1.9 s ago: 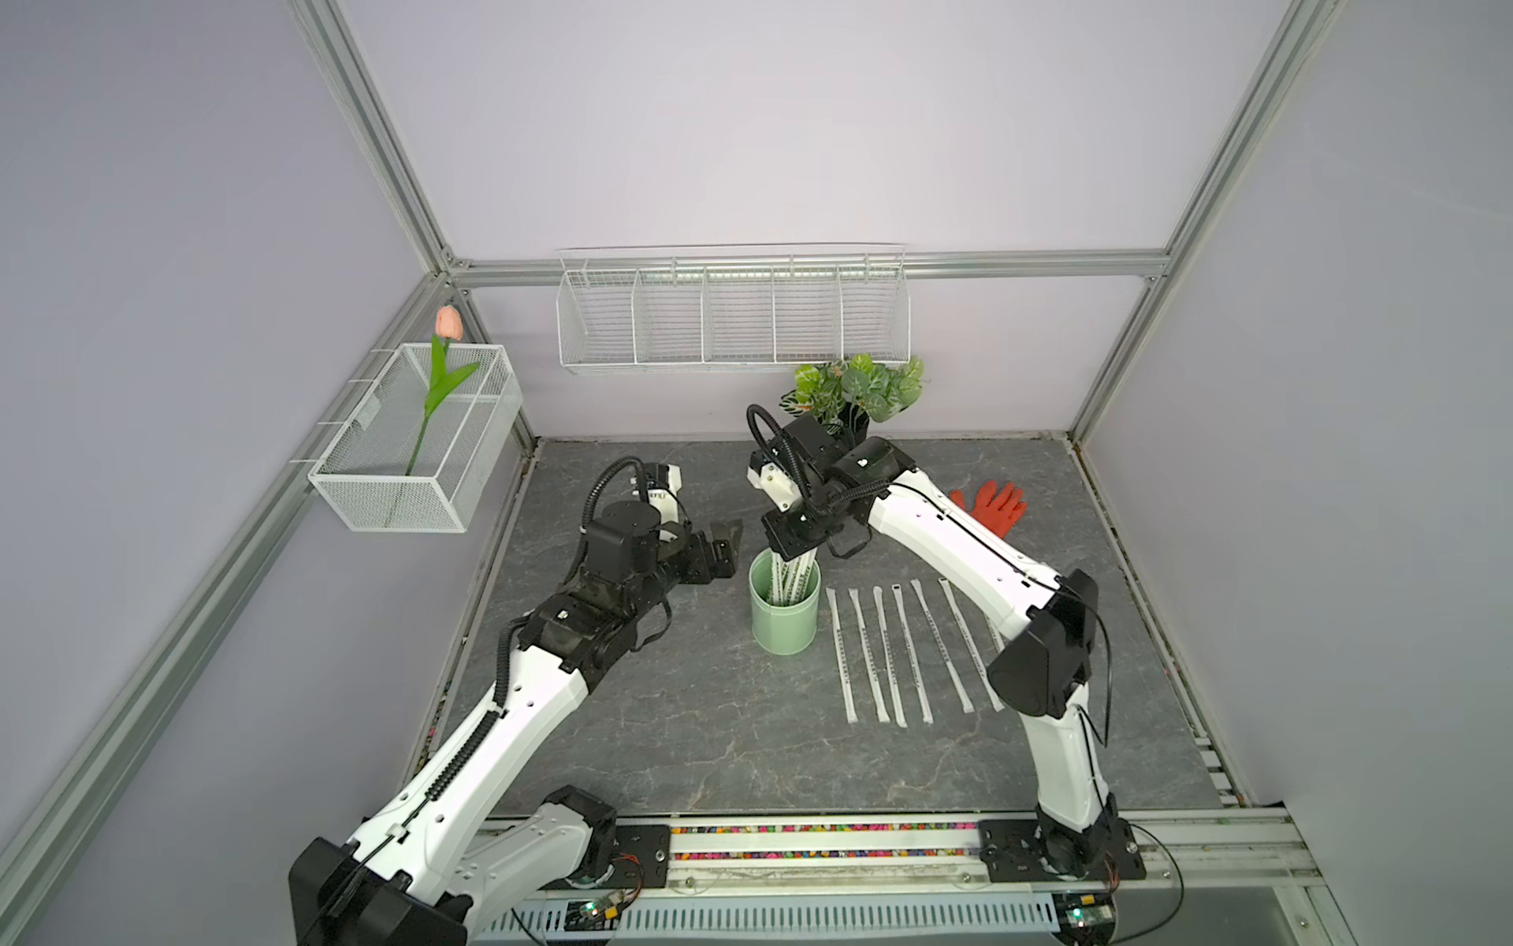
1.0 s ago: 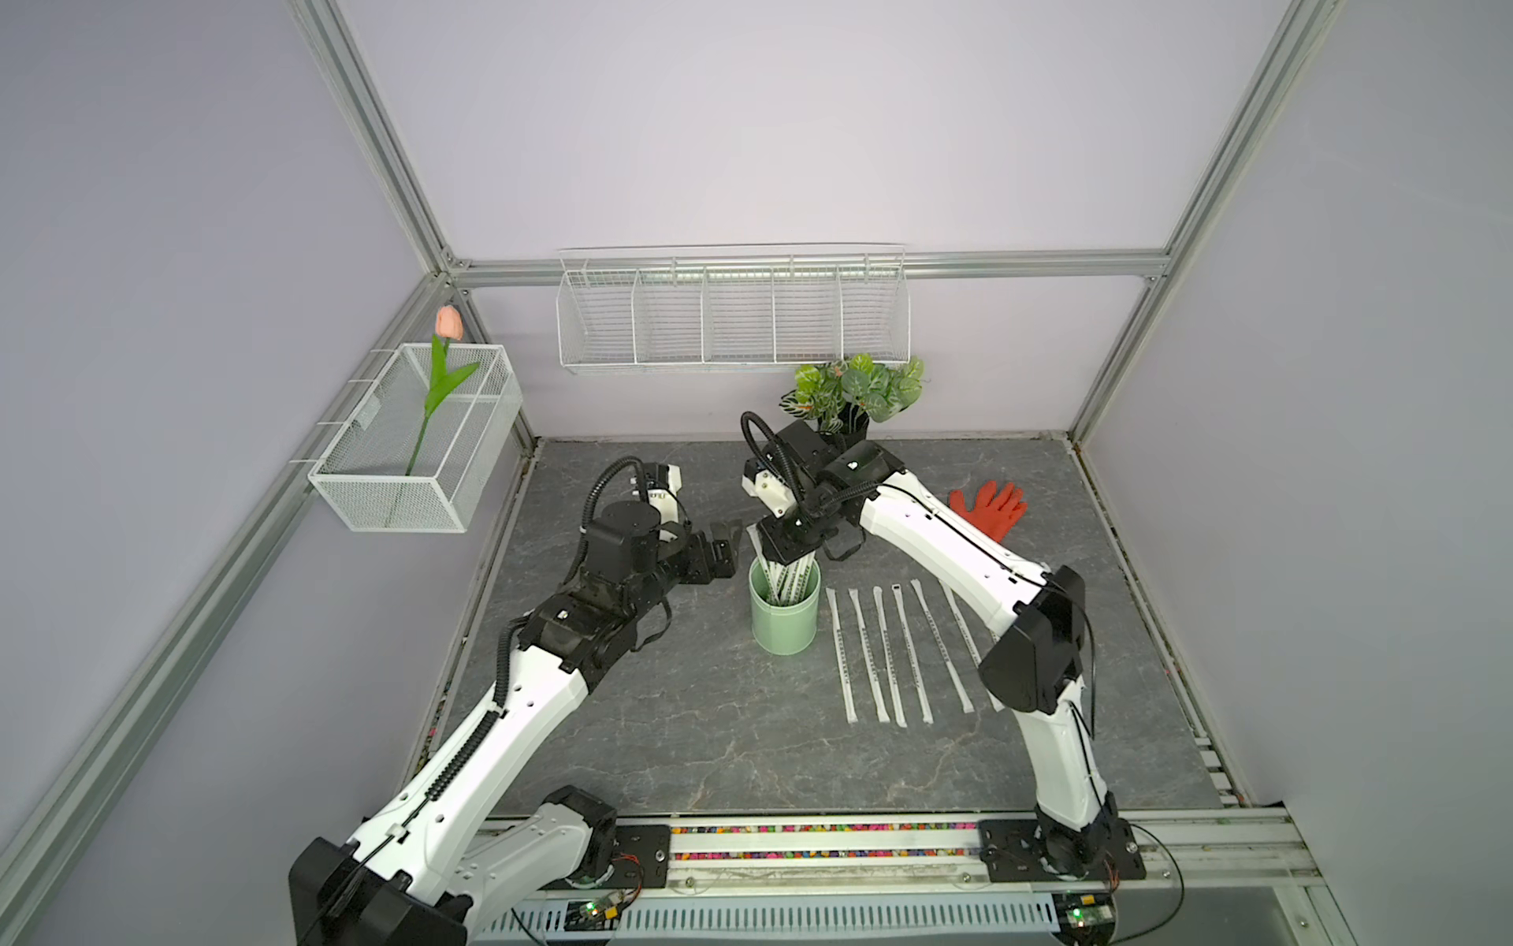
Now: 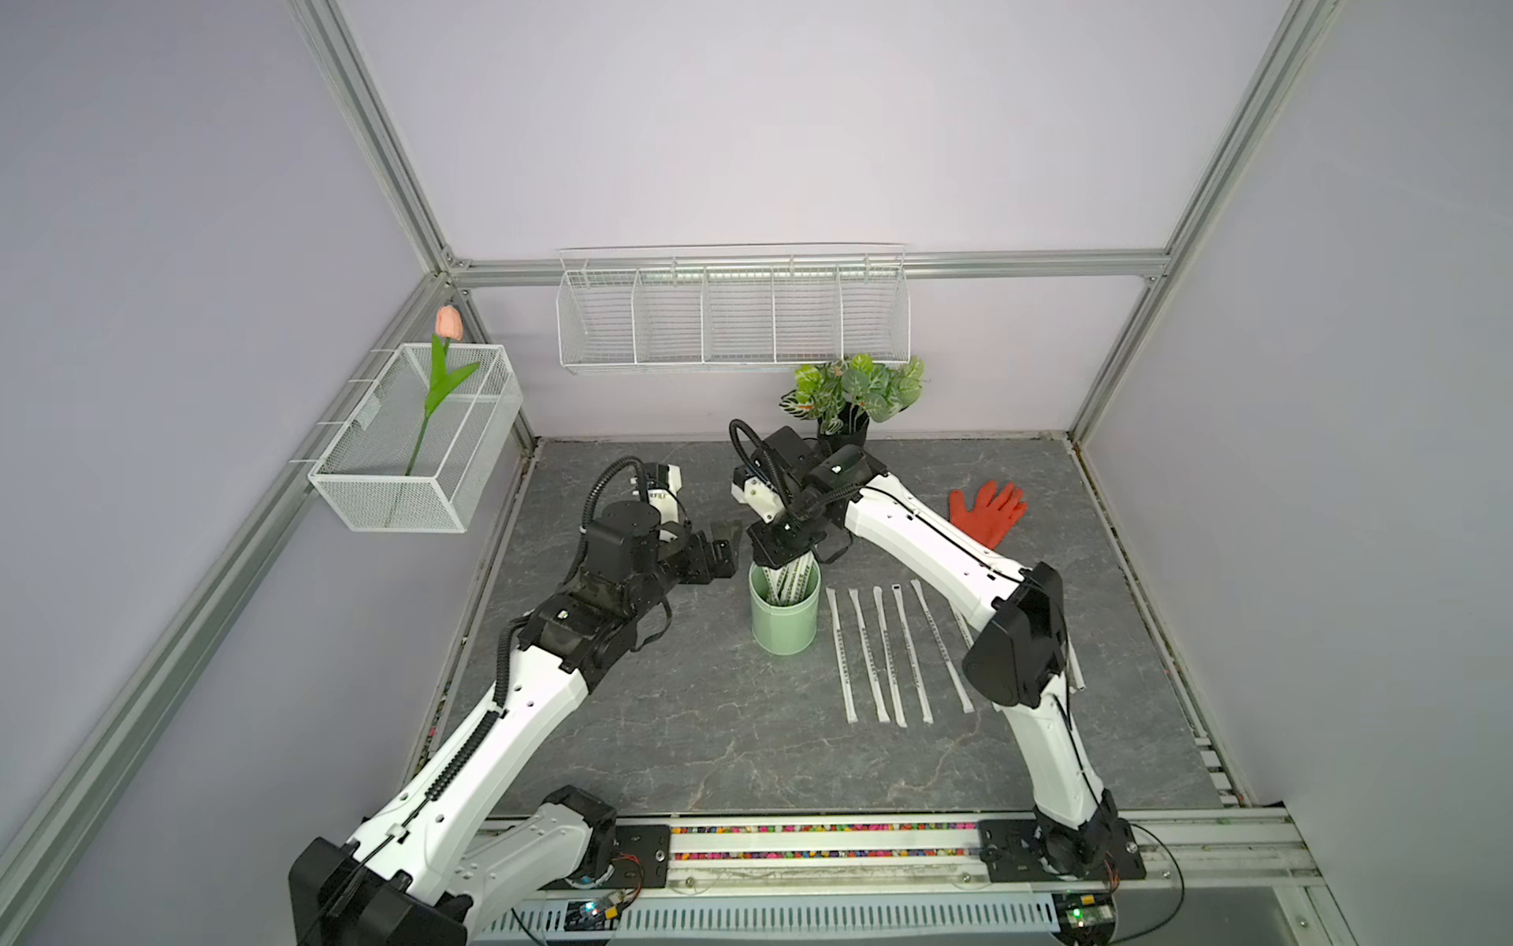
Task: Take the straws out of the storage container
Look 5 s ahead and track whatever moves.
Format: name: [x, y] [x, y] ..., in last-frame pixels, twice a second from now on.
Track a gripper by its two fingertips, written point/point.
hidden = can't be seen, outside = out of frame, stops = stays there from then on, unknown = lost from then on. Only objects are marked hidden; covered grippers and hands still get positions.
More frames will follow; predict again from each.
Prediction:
white paper-wrapped straw: [785, 577] [785, 577] [784, 576] [783, 570] [784, 558] [794, 534] [923, 576] [1025, 609] [1089, 630] stops
robot's right gripper: [756, 561]/[767, 556] [759, 559]/[763, 557] [760, 554]/[764, 552] [764, 549]/[767, 547] [766, 542]/[770, 539] [791, 508]/[795, 505] [918, 490]/[922, 489] [1042, 545]/[1045, 544] [1092, 573]/[1095, 573] [1086, 586]/[1090, 585] [1088, 589]/[1092, 589]

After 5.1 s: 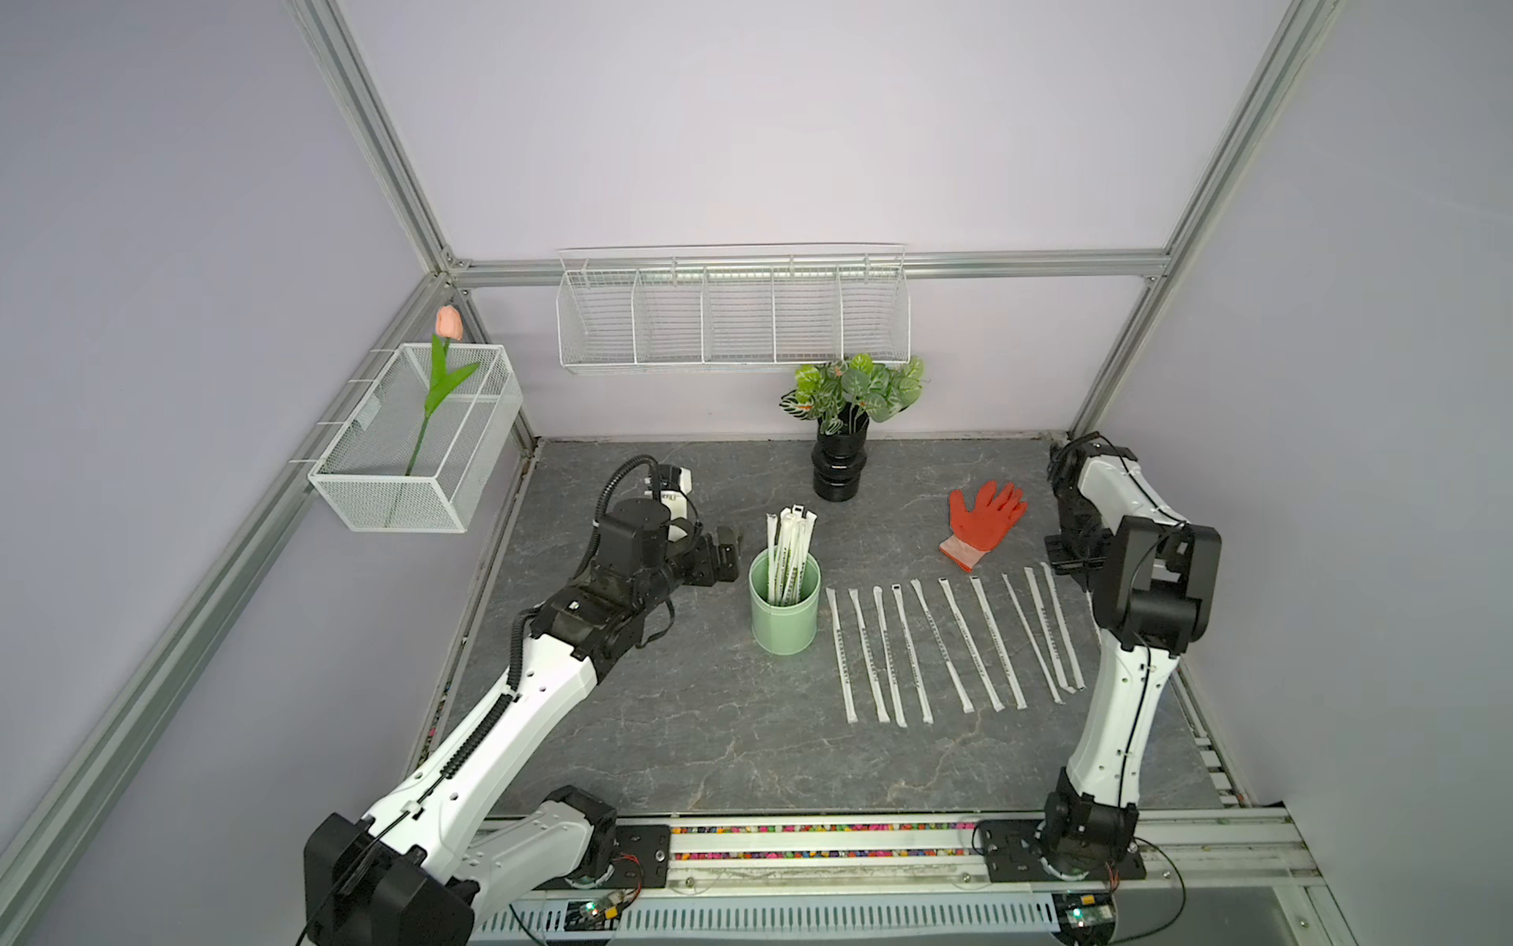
robot's left gripper: [681, 528]/[742, 530] [682, 530]/[743, 532] [683, 530]/[744, 532] [682, 530]/[743, 532] [704, 515]/[757, 516] [724, 539]/[757, 536] [745, 556]/[767, 556] [763, 539]/[779, 539] stops
robot's right gripper: [1086, 590]/[1090, 589] [1078, 591]/[1083, 591] [1073, 585]/[1083, 584] [1058, 541]/[1077, 541] [962, 540]/[1015, 541] [952, 534]/[1000, 534] [947, 535]/[994, 536] stops

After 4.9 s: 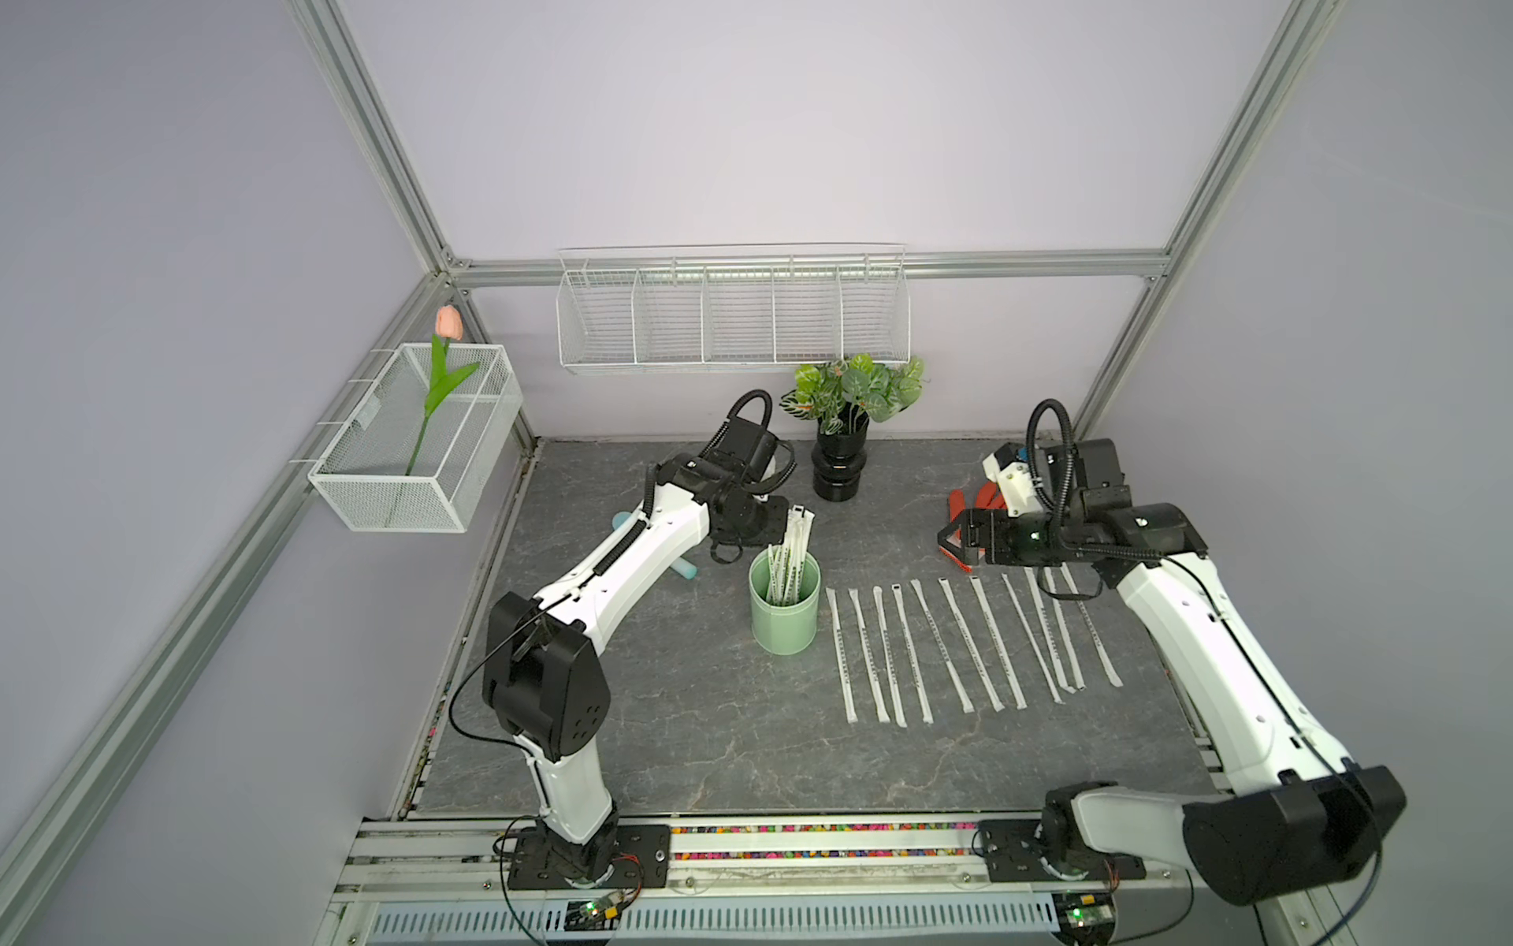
white paper-wrapped straw: [773, 575] [766, 558] [736, 584] [707, 610] [714, 641] [719, 646] stops
robot's left gripper: [771, 534]/[773, 534] [760, 502]/[762, 502] [725, 457]/[727, 457] [715, 546]/[717, 546] [719, 582]/[720, 582] [725, 587]/[726, 587] [724, 600]/[726, 600] [722, 597]/[726, 597] [719, 598]/[728, 597] [708, 516]/[722, 515] [762, 542]/[777, 543]

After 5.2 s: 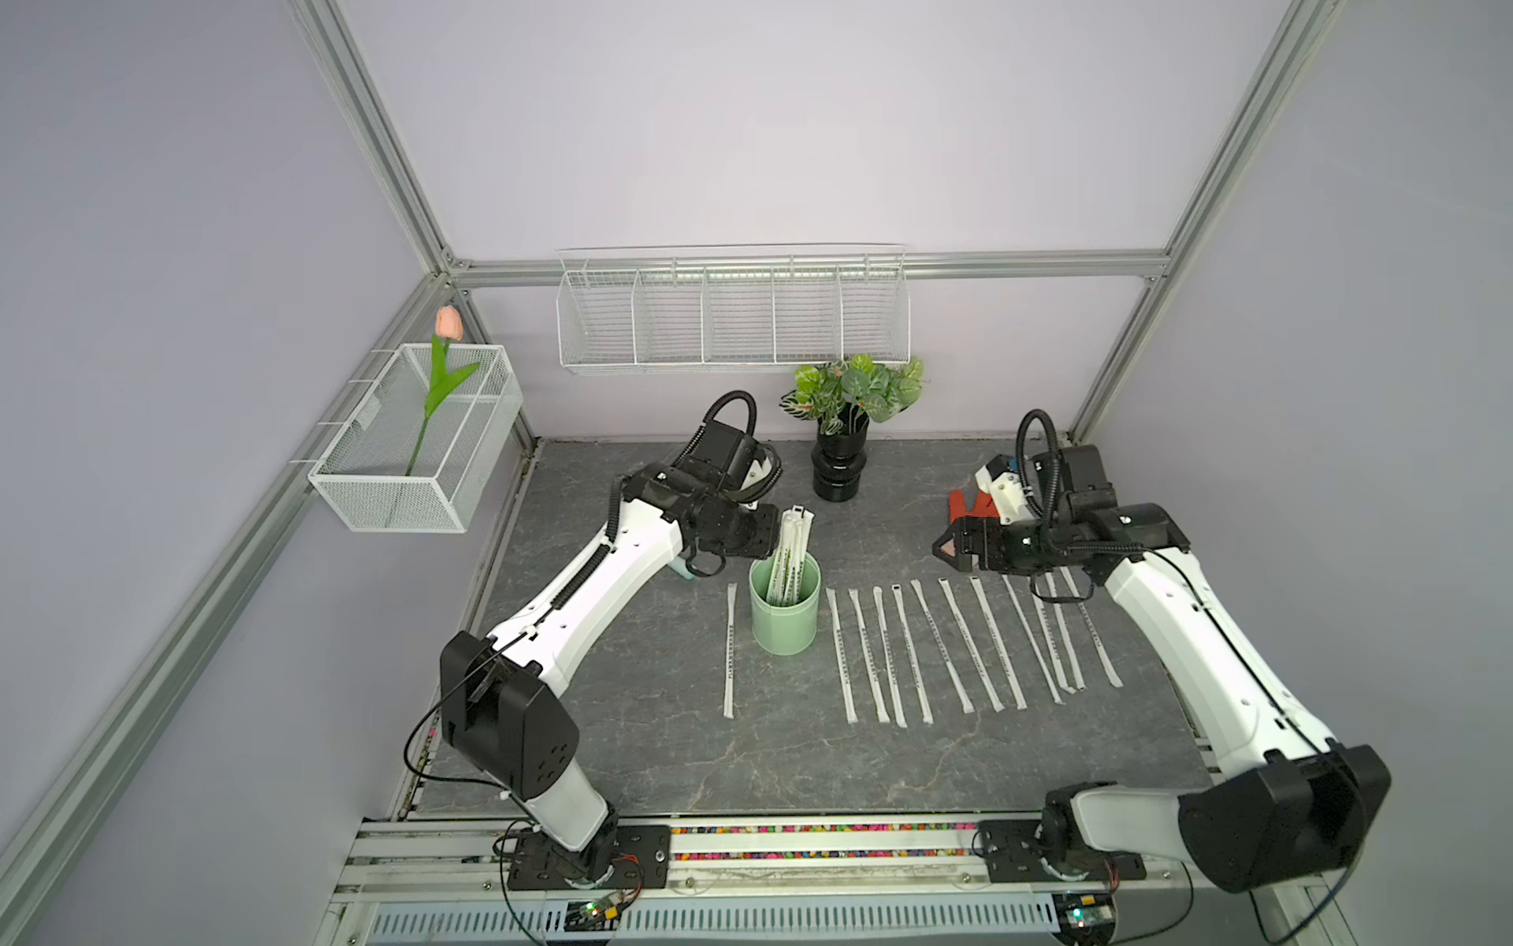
white paper-wrapped straw: [787, 572] [787, 572] [787, 572] [787, 572] [787, 572] [783, 569] [779, 565] [758, 554] [725, 540] [693, 525] [696, 577]
robot's left gripper: [763, 543]/[778, 544] [773, 553]/[787, 554] [780, 552]/[790, 553] [779, 553]/[785, 553] [776, 558]/[779, 559] [774, 551]/[775, 551] [769, 548]/[770, 548] [770, 508]/[772, 509] [743, 467]/[745, 467] [678, 477]/[680, 477] [691, 544]/[692, 544]

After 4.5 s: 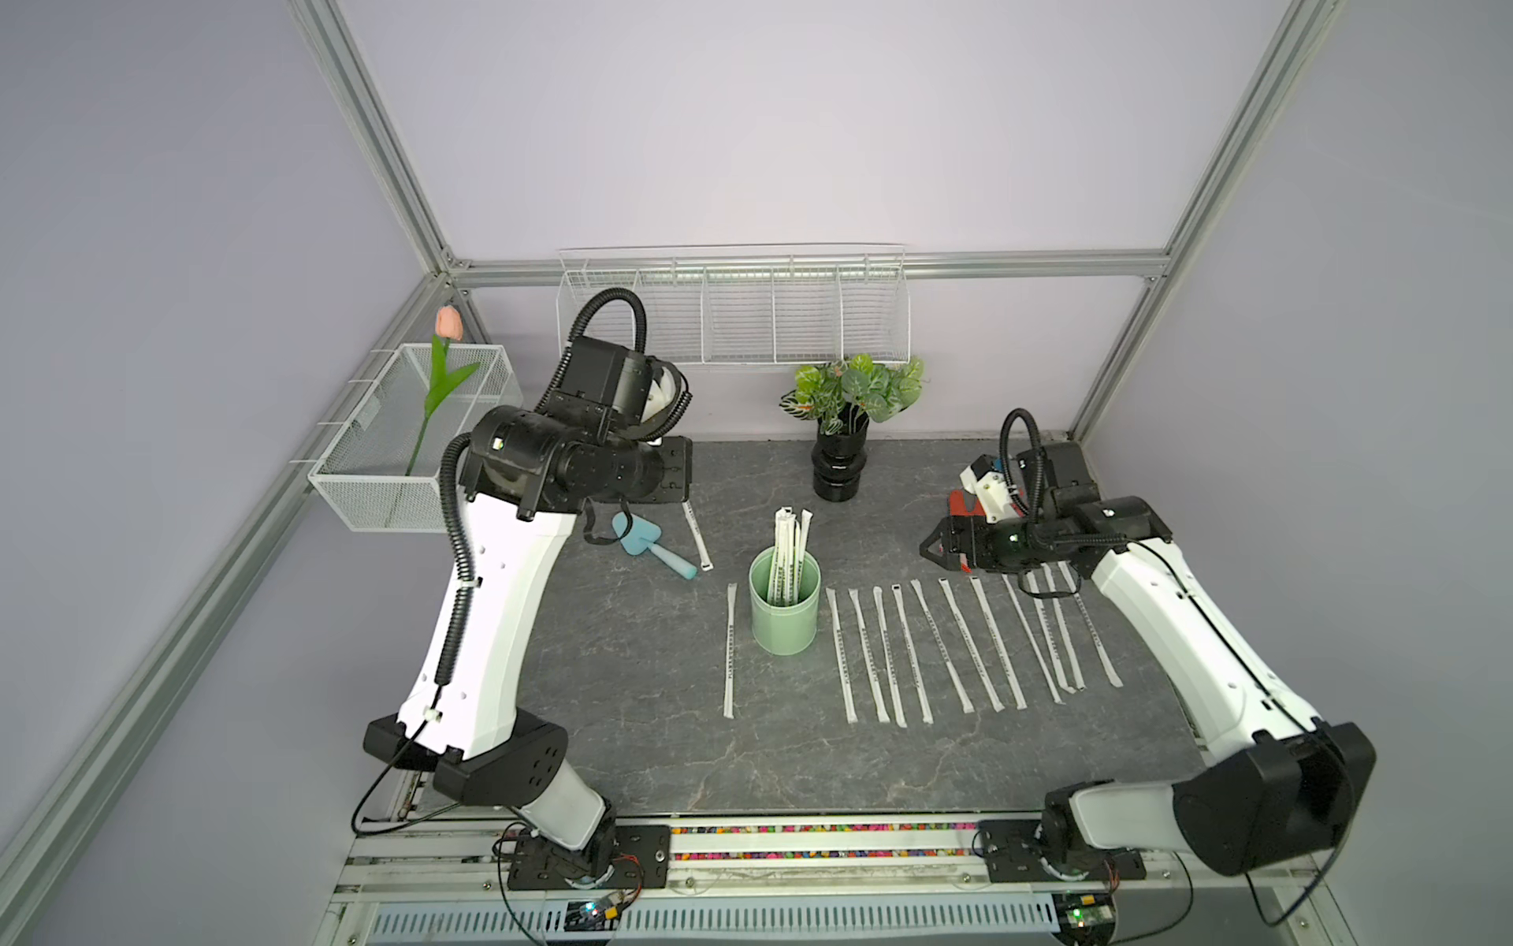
white paper-wrapped straw: [693, 525] [696, 577] [699, 628] [701, 642] stops
robot's left gripper: [678, 476]/[680, 476] [691, 544]/[692, 544] [705, 583]/[706, 583] [711, 601]/[713, 601] [710, 601]/[711, 601] [711, 603]/[716, 603] [710, 601]/[717, 600] [709, 605]/[717, 605] [713, 506]/[728, 504] [754, 533]/[769, 533] [771, 546]/[785, 546]
robot's right gripper: [921, 551]/[966, 555] [928, 566]/[974, 569] stops

